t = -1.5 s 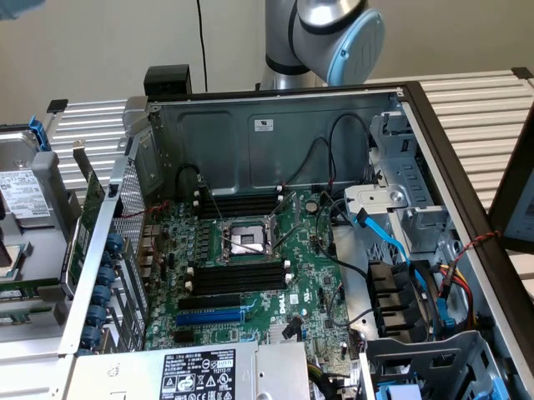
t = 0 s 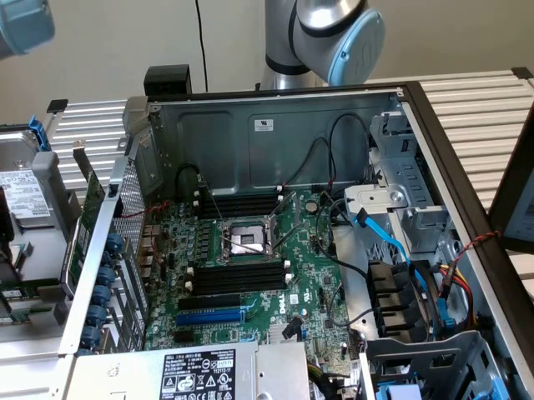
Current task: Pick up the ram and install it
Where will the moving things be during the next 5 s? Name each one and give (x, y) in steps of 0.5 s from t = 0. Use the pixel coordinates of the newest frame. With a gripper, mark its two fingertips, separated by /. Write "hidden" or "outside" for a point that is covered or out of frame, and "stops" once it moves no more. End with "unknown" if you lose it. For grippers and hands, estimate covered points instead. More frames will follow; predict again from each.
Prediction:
green RAM stick: (8, 317) (8, 317) (8, 317) (8, 317) (7, 313) (5, 304) (3, 296) (1, 288) (0, 276) (0, 262) (0, 247)
black two-finger gripper: (7, 317)/(17, 285) (10, 318)/(18, 294) (14, 319)/(19, 303) (17, 320)/(20, 311) (16, 315)/(17, 310) (11, 307)/(12, 301) (6, 298)/(7, 292) (2, 289)/(2, 283) (0, 276)/(0, 271) (0, 262)/(0, 257) (0, 247)/(0, 242)

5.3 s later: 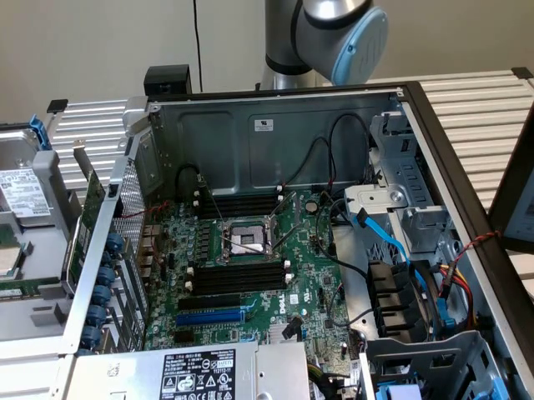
green RAM stick: (0, 238) (0, 228) (0, 217) (0, 207) (0, 196) (0, 193) (4, 191) (13, 189) (30, 184) (48, 179) (67, 174)
black two-finger gripper: (0, 238)/(0, 233) (0, 228)/(0, 223) (0, 217)/(0, 212) (0, 207)/(0, 202) (0, 196)/(0, 191) (5, 193)/(6, 188) (14, 192)/(16, 187) (26, 190)/(28, 185) (44, 186)/(45, 181) (63, 180)/(65, 175) (82, 175)/(84, 170)

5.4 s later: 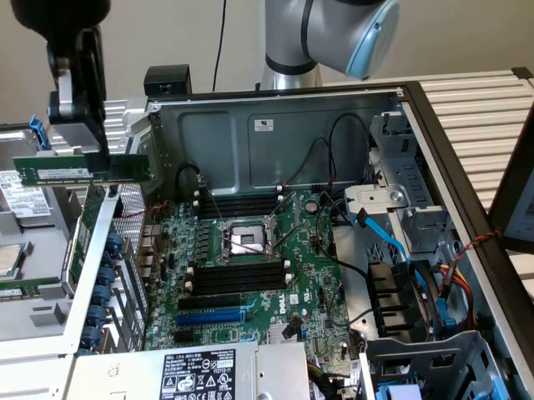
green RAM stick: (82, 170) (104, 168) (125, 166) (146, 164) (168, 163) (189, 162) (209, 160) (225, 155) (233, 150) stops
black two-finger gripper: (98, 171)/(99, 166) (120, 169)/(121, 164) (141, 167)/(142, 162) (163, 166)/(164, 161) (186, 164)/(186, 159) (207, 163)/(207, 158) (227, 161)/(227, 156) (242, 155)/(242, 150) (250, 150)/(250, 145) stops

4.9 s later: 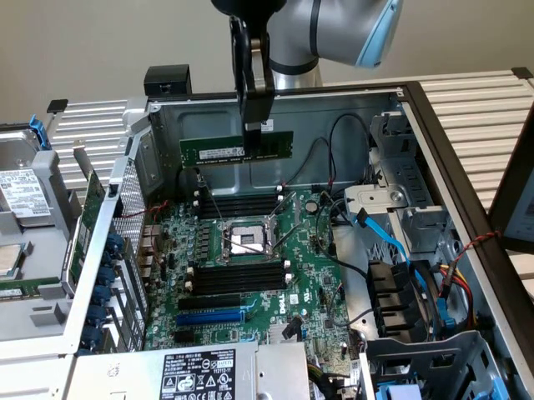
green RAM stick: (236, 148) (236, 149) (237, 150) (237, 151) (236, 151) (236, 151) (235, 152) (235, 155) (236, 158) stops
black two-finger gripper: (253, 148)/(252, 143) (253, 149)/(252, 144) (253, 150)/(252, 145) (253, 151)/(252, 146) (252, 151)/(251, 146) (252, 151)/(251, 146) (251, 152)/(250, 147) (251, 155)/(250, 150) (251, 157)/(250, 152) stops

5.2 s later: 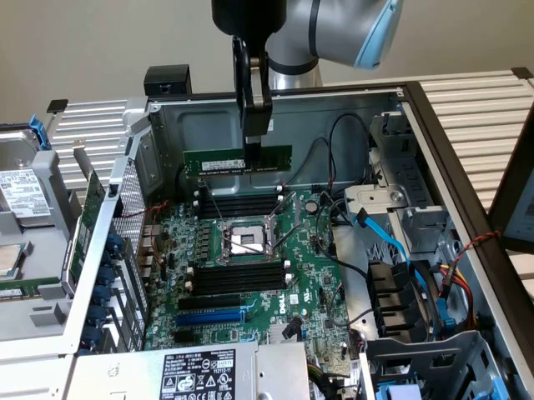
green RAM stick: (238, 161) (238, 165) (237, 166) (237, 170) (237, 176) (235, 183) (234, 189) (234, 195) (234, 200) (234, 204) (235, 205)
black two-finger gripper: (253, 160)/(252, 155) (253, 164)/(252, 159) (252, 165)/(251, 160) (251, 169)/(250, 164) (251, 175)/(250, 170) (249, 182)/(249, 177) (248, 188)/(248, 183) (248, 195)/(248, 190) (248, 200)/(248, 195) stops

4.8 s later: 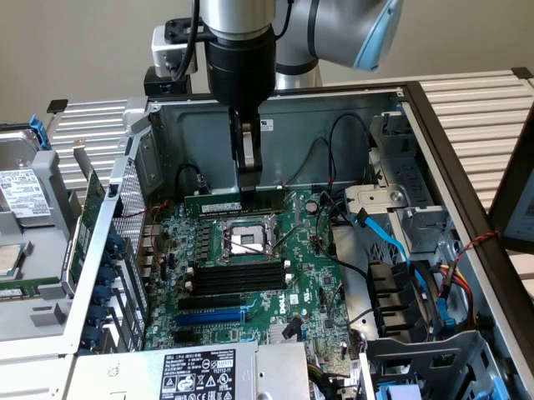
green RAM stick: (234, 204) (235, 206) (235, 209) (236, 215) (236, 221) (237, 227) (237, 233) (237, 237) (237, 241) (238, 245) (238, 247)
black two-finger gripper: (248, 203)/(248, 198) (248, 205)/(248, 200) (249, 208)/(249, 203) (249, 215)/(249, 210) (249, 221)/(249, 216) (249, 226)/(249, 221) (249, 232)/(249, 227) (249, 236)/(249, 231) (250, 240)/(250, 235) (250, 244)/(250, 239) (250, 247)/(250, 242)

